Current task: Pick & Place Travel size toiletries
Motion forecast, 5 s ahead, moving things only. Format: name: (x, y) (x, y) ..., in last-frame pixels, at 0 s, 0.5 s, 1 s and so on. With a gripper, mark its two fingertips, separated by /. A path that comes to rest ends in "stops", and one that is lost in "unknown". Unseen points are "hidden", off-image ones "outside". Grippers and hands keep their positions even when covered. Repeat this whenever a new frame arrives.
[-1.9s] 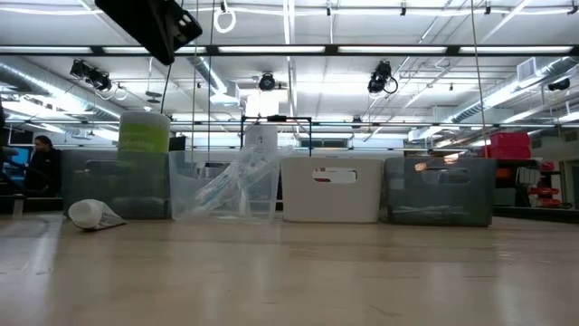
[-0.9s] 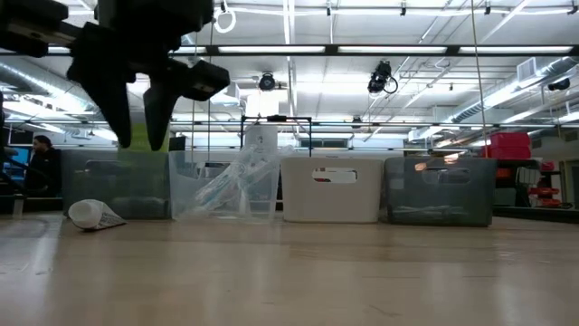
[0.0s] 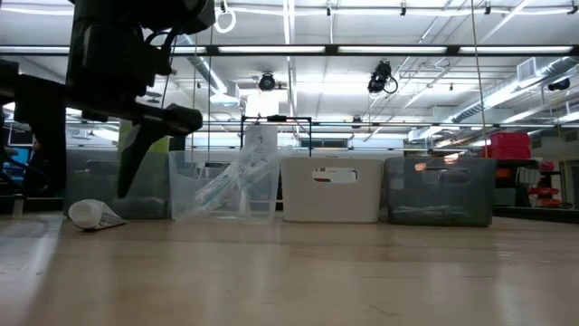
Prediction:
white toothpaste tube: (95, 215) (95, 215) (98, 214) (104, 212) (120, 192) (149, 151) (179, 110) (175, 103) (170, 96) (133, 135) (148, 150)
robot's left gripper: (121, 196)/(62, 193) (129, 198)/(69, 197) (129, 227)/(69, 228) (116, 227)/(83, 228) (124, 211)/(104, 212) (168, 143)/(151, 141) (192, 120)/(180, 118) (195, 96)/(189, 94) (184, 101)/(181, 99) (146, 143)/(145, 143) (161, 141)/(160, 142)

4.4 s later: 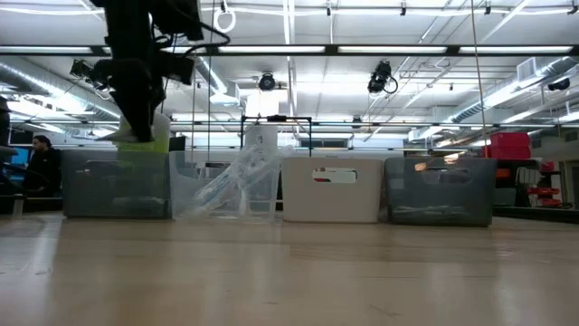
white toothpaste tube: (129, 135) (148, 136) (148, 206) stops
robot's left gripper: (148, 140)/(146, 140) (159, 142)/(158, 142) (160, 142)/(157, 141) (168, 103)/(161, 96) (161, 60)/(155, 54) (130, 21)/(127, 18) (49, 48)/(31, 38) (27, 131)/outside (52, 141)/outside (28, 174)/outside (8, 218)/outside

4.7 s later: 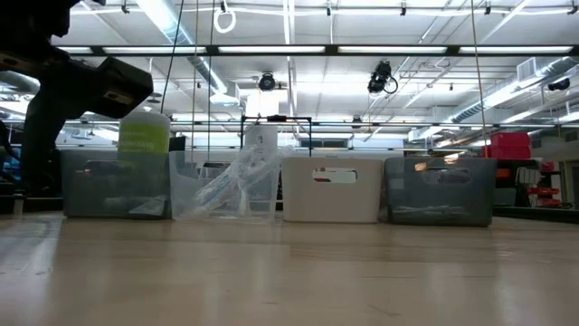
white round-capped tube: hidden hidden hidden hidden (37, 124) (72, 121) (116, 118) (125, 86) (148, 75) (158, 103) (142, 136)
robot's left gripper: (27, 177)/outside outside outside outside (47, 147)/outside (90, 147)/(53, 144) (125, 126)/(98, 122) (138, 91)/(119, 88) (163, 78)/(152, 77) (170, 102)/(163, 101) (149, 150)/(142, 150)

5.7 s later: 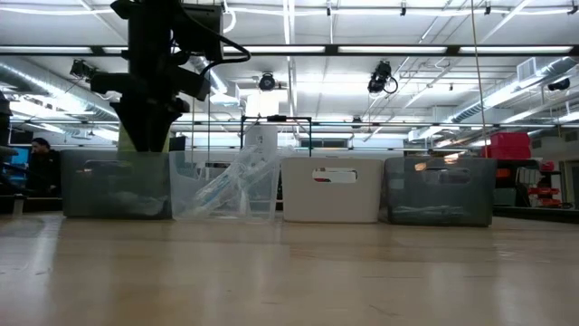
robot's left gripper: (155, 155)/(144, 155) (156, 144)/(145, 141) (151, 107)/(140, 99) (92, 38)/(51, 12) (6, 42)/outside outside outside outside outside outside outside

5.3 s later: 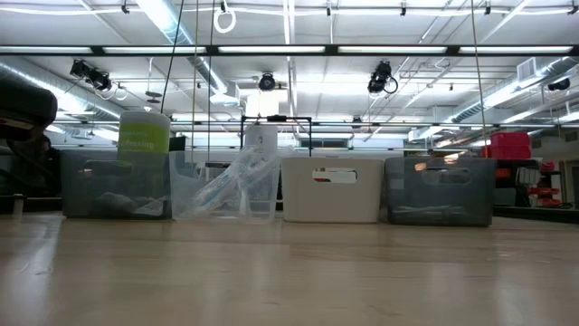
slim white toiletry tube: hidden hidden (11, 91) (53, 86) (124, 79) (153, 94) (154, 123) (149, 153) (133, 183) (124, 201) (124, 201)
robot's left gripper: outside outside outside (83, 60)/(50, 49) (160, 64)/(149, 59) (154, 95)/(146, 93) (156, 121)/(150, 120) (154, 150)/(149, 150) (158, 149)/(150, 149) (180, 129)/(173, 126) (201, 106)/(199, 104)

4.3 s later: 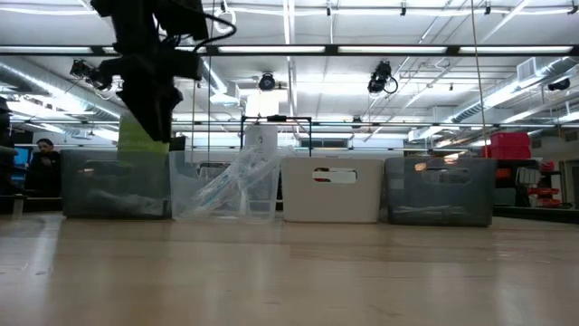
robot's left gripper: (165, 143)/(156, 142) (193, 113)/(190, 109) (206, 104)/(206, 103) (206, 105)/(206, 103) (206, 105)/(207, 103) (205, 105)/(207, 104) (205, 105)/(207, 104) (222, 96)/(224, 95) (245, 79)/(245, 79) (221, 73)/(221, 73) (163, 104)/(163, 104)
robot's right gripper: outside outside (435, 19)/(434, 20) (451, 67)/(451, 67) (458, 77)/(458, 77) (474, 73)/(474, 73) (467, 77)/(467, 77) stops

